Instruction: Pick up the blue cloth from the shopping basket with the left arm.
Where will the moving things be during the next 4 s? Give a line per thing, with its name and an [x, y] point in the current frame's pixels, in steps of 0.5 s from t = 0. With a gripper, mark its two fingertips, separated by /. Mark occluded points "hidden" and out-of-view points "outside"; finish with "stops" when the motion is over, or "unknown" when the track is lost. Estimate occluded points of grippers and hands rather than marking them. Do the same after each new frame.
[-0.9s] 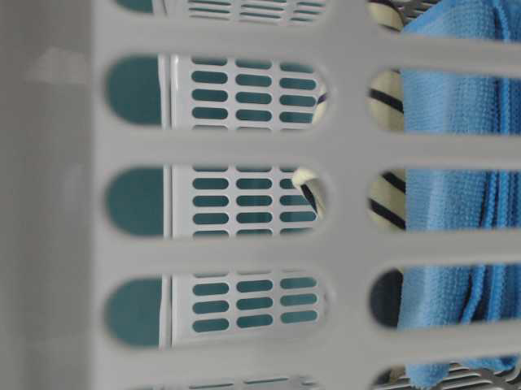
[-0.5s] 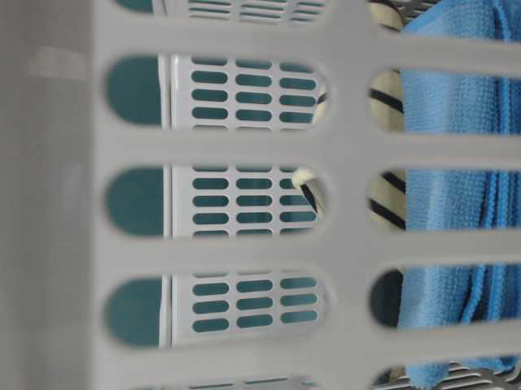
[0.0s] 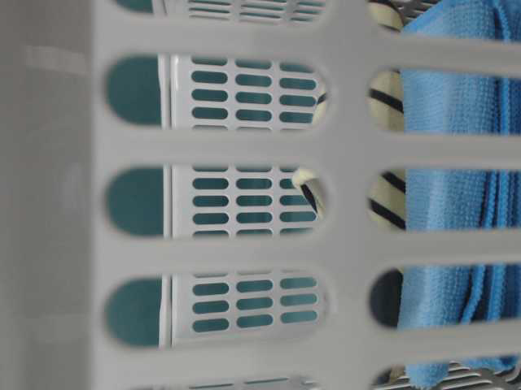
blue cloth: [467, 192] [467, 192] [467, 192] [466, 191] [460, 191] [262, 159] [134, 138] hidden [94, 313]
robot gripper: outside [227, 218]/[228, 239] [375, 165]/[386, 186] [489, 172]/[498, 198] [477, 174]/[484, 197] outside outside outside outside

